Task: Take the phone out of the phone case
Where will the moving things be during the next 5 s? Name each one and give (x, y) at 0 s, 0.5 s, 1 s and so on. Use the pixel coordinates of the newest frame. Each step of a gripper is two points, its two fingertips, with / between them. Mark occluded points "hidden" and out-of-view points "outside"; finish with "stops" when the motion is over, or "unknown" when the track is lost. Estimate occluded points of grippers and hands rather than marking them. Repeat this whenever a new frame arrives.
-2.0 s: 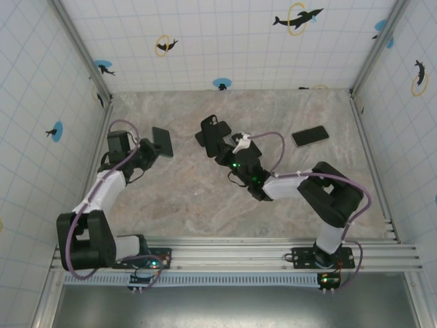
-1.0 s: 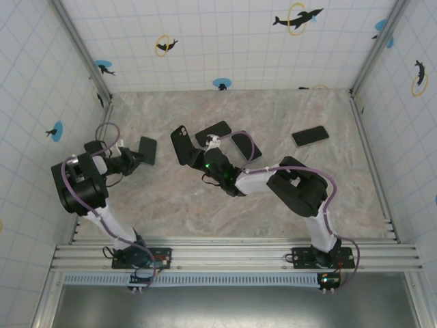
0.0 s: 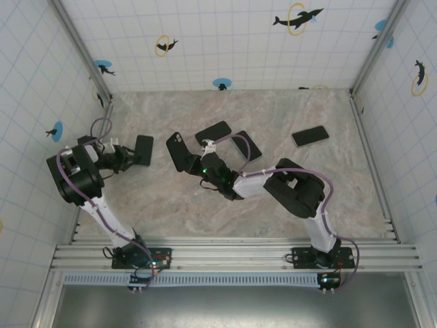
black phone case: (179, 152) (179, 155) (178, 154) (176, 153) (175, 149) (172, 148) (165, 149) (162, 151) stops
robot's left gripper: (137, 160)/(140, 154) (130, 161)/(135, 154) (133, 153)/(139, 145) (163, 157)/(169, 151) (170, 156)/(170, 156) (162, 149)/(162, 149) (157, 153)/(157, 153) (153, 153)/(153, 153) (151, 152)/(153, 152) (145, 144)/(158, 142) (164, 131)/(185, 132)
robot's right gripper: (184, 156)/(185, 156) (185, 160)/(186, 160) (181, 158)/(182, 158) (180, 157)/(181, 157) (179, 153)/(179, 153) (176, 151)/(185, 155) (191, 147)/(201, 152) (193, 148)/(204, 152) (195, 149)/(206, 153) (205, 143)/(218, 145) (222, 140)/(238, 138)

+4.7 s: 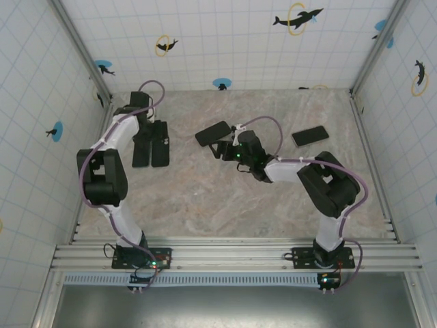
black phone with blue edge: (213, 133) (213, 133) (213, 133) (213, 133) (213, 134) (213, 134) (213, 127) (218, 117) (229, 119) stops
black phone case: (213, 133) (213, 133) (213, 133) (213, 133) (213, 134) (213, 134) (213, 127) (218, 117) (229, 119) stops
robot's left gripper: (147, 139)/(167, 136) (173, 130)/(193, 135) (195, 120)/(210, 131) (205, 123)/(218, 135) (209, 128)/(221, 140) (209, 130)/(219, 141) (207, 128)/(219, 136) (215, 109)/(231, 110) (222, 121)/(238, 118) (223, 124)/(238, 119) (212, 116)/(230, 111)
robot's right gripper: (210, 144)/(225, 144) (234, 133)/(251, 131) (253, 141)/(271, 139) (255, 142)/(272, 141) (255, 144)/(272, 143) (255, 145)/(272, 145) (255, 146)/(270, 148) (240, 146)/(252, 150) (230, 133)/(238, 135) (227, 127)/(229, 128) (230, 127)/(231, 127)

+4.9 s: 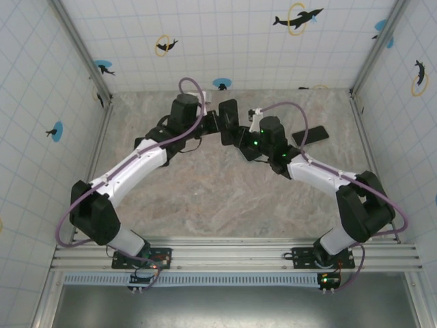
black phone with blue edge: (229, 122) (232, 110) (232, 105) (233, 105) (232, 105) (233, 103) (234, 101) (235, 99) (236, 100) (237, 102) (238, 105)
black phone case: (229, 122) (232, 110) (232, 105) (233, 105) (232, 105) (233, 103) (234, 101) (235, 99) (236, 100) (237, 102) (238, 106)
robot's left gripper: (216, 120)/(236, 115) (219, 108)/(229, 101) (232, 94)/(233, 87) (233, 92)/(233, 91) (227, 94)/(227, 93) (229, 91)/(229, 90) (230, 91)/(230, 90) (229, 89)/(229, 88) (229, 89)/(229, 88) (231, 91)/(231, 90) (233, 96)/(233, 94)
robot's right gripper: (228, 129)/(229, 129) (230, 117)/(231, 117) (229, 110)/(229, 111) (232, 110)/(232, 111) (237, 116)/(237, 122) (237, 120)/(237, 123) (236, 120)/(236, 121) (235, 118)/(235, 119) (235, 119)/(235, 120) (236, 122)/(237, 122) (237, 128)/(238, 128)

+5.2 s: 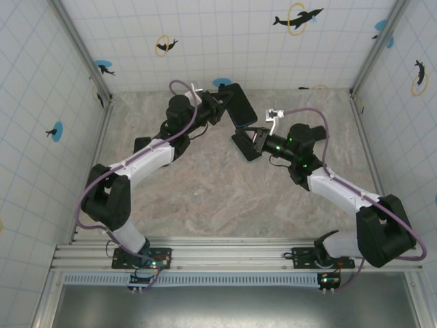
black phone with blue edge: (238, 106) (232, 108) (230, 115) (230, 116) (230, 116) (230, 116) (230, 116) (231, 113) (234, 110) (237, 106) (233, 107)
black phone case: (238, 107) (232, 108) (230, 115) (230, 116) (230, 116) (230, 116) (230, 116) (231, 113) (234, 110) (237, 106) (233, 108)
robot's left gripper: (232, 95)/(233, 94) (234, 93)/(234, 94) (233, 103)/(233, 104) (233, 104)/(234, 106) (233, 105)/(233, 106) (232, 103)/(232, 104) (233, 103)/(233, 104) (234, 101)/(234, 102) (238, 97)/(238, 98) (241, 93)/(242, 93) (232, 91)/(233, 90)
robot's right gripper: (237, 129)/(240, 129) (243, 140)/(247, 134) (236, 145)/(237, 137) (234, 144)/(234, 140) (232, 142)/(231, 139) (232, 144)/(232, 140) (232, 143)/(231, 140) (231, 142)/(231, 139) (233, 128)/(234, 126) (235, 128)/(237, 123) (238, 118)/(240, 117)

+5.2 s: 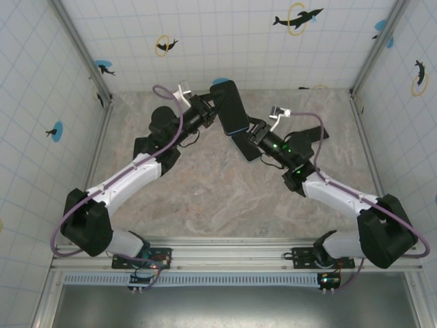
black phone with blue edge: (229, 108) (230, 108) (231, 108) (232, 109) (233, 111) (233, 112) (232, 112) (231, 113) (230, 114) stops
black phone case: (230, 109) (231, 109) (232, 110) (233, 111) (234, 112) (233, 113) (233, 114) (232, 114) (231, 115) stops
robot's left gripper: (226, 94)/(226, 93) (223, 99)/(223, 96) (221, 107)/(224, 93) (223, 131)/(226, 117) (237, 137)/(239, 124) (239, 133)/(239, 121) (239, 132)/(239, 121) (238, 136)/(238, 126) (238, 135)/(237, 127) (235, 134)/(234, 126) (234, 127)/(233, 123)

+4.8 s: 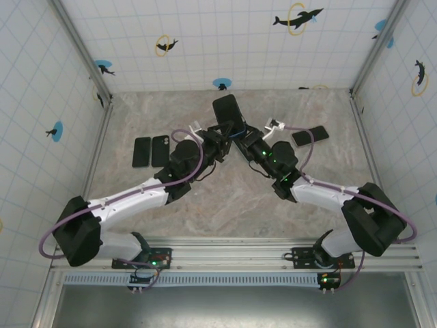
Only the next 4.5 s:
black phone with blue edge: (229, 116) (236, 118) (236, 118) (236, 115) (231, 115) (197, 134) (188, 146) stops
black phone case: (230, 118) (236, 120) (236, 122) (238, 121) (243, 122) (241, 131) (229, 136) (224, 139) stops
robot's left gripper: (233, 130)/(232, 122) (236, 124)/(236, 122) (237, 124)/(237, 123) (242, 121)/(242, 120) (226, 113)/(226, 112) (195, 142)/(195, 141) (187, 153)/(187, 152) (189, 157)/(190, 156) (189, 151)/(189, 150) (185, 157)/(189, 151)
robot's right gripper: (235, 122)/(235, 122) (240, 124)/(241, 124) (242, 128)/(242, 128) (241, 127)/(241, 127) (252, 129)/(252, 129) (245, 138)/(245, 138) (234, 140)/(234, 140) (229, 143)/(229, 143) stops

